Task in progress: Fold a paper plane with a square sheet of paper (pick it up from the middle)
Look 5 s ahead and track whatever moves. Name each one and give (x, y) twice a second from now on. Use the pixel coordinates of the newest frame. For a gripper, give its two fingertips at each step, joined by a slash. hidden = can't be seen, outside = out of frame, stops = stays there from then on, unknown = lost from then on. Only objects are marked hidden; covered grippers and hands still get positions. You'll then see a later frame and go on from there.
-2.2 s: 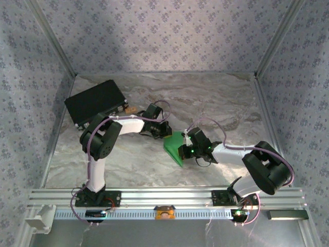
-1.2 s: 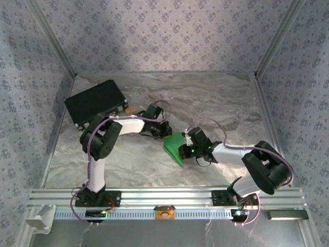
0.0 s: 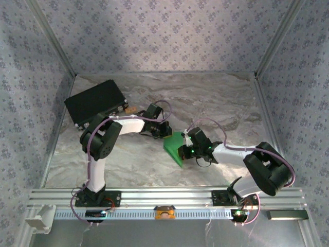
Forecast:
robot's left gripper: (171, 135)/(171, 135) (171, 136)/(171, 135) (171, 135)/(171, 135) (171, 135)/(171, 135) (169, 133)/(172, 132) (171, 139)/(171, 139) (174, 146)/(174, 146) (173, 150)/(173, 150) (172, 152)/(172, 152) stops

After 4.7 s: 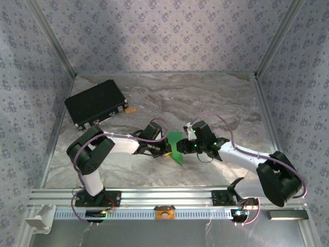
robot's right gripper: (176, 147)/(179, 147) (173, 156)/(173, 156) (172, 159)/(173, 159) (174, 161)/(175, 161) (172, 162)/(172, 162) (174, 164)/(175, 164) (179, 168)/(180, 168) (176, 157)/(177, 157) (178, 162)/(178, 162) stops

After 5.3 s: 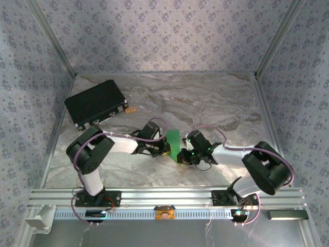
green folded paper: (171, 144) (170, 143) (170, 143) (170, 143) (170, 144) (174, 148) (175, 149) stops
robot's left gripper: (170, 150)/(170, 150) (161, 145)/(161, 145) (160, 142)/(160, 141) (165, 147)/(165, 147) (165, 147)/(165, 147) (165, 147)/(165, 147) (165, 148)/(165, 148) (173, 151)/(173, 151) stops
robot's right gripper: (177, 161)/(178, 161) (177, 160)/(177, 160) (177, 160)/(177, 160) (177, 160)/(177, 160) (168, 152)/(168, 152) (171, 157)/(172, 157) (176, 162)/(176, 162) (174, 159)/(174, 159) (174, 158)/(175, 158) (178, 163)/(178, 163) (184, 169)/(184, 169)

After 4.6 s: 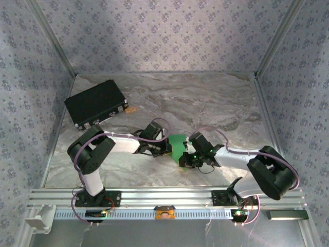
robot's left gripper: (171, 152)/(171, 152) (171, 152)/(171, 152) (165, 151)/(168, 149) (157, 145)/(162, 142) (162, 147)/(167, 144) (161, 146)/(167, 141) (165, 144)/(170, 140) (168, 139)/(168, 139) (165, 138)/(166, 138) (166, 139)/(168, 138) (168, 137)/(169, 136)
robot's right gripper: (179, 165)/(179, 165) (186, 170)/(187, 170) (191, 157)/(193, 158) (184, 151)/(188, 152) (183, 151)/(185, 151) (185, 148)/(185, 148) (186, 148)/(187, 148) (184, 148)/(190, 149) (182, 149)/(189, 146) (178, 157)/(184, 150) (178, 156)/(183, 149)

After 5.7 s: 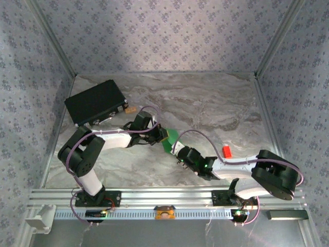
robot's left gripper: (168, 136)/(169, 136) (168, 137)/(168, 137) (168, 137)/(168, 137) (163, 137)/(168, 133) (159, 136)/(166, 131) (160, 139)/(166, 134) (164, 137)/(164, 137) stops
robot's right gripper: (180, 153)/(183, 149) (181, 152)/(183, 150) (181, 152)/(182, 150) (180, 152)/(180, 152) (176, 151)/(177, 151) stops

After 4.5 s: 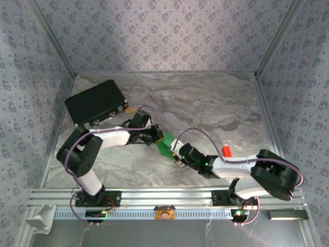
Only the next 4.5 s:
robot's left gripper: (164, 137)/(164, 137) (164, 138)/(164, 138) (158, 135)/(165, 131) (155, 134)/(160, 131) (161, 139)/(162, 138) (164, 138)/(165, 138) (164, 141)/(165, 141) stops
robot's right gripper: (175, 153)/(177, 151) (175, 152)/(176, 151) (175, 153)/(176, 152) (173, 152)/(173, 152) (173, 149)/(173, 149) (172, 149)/(173, 149) (172, 147)/(172, 147) stops

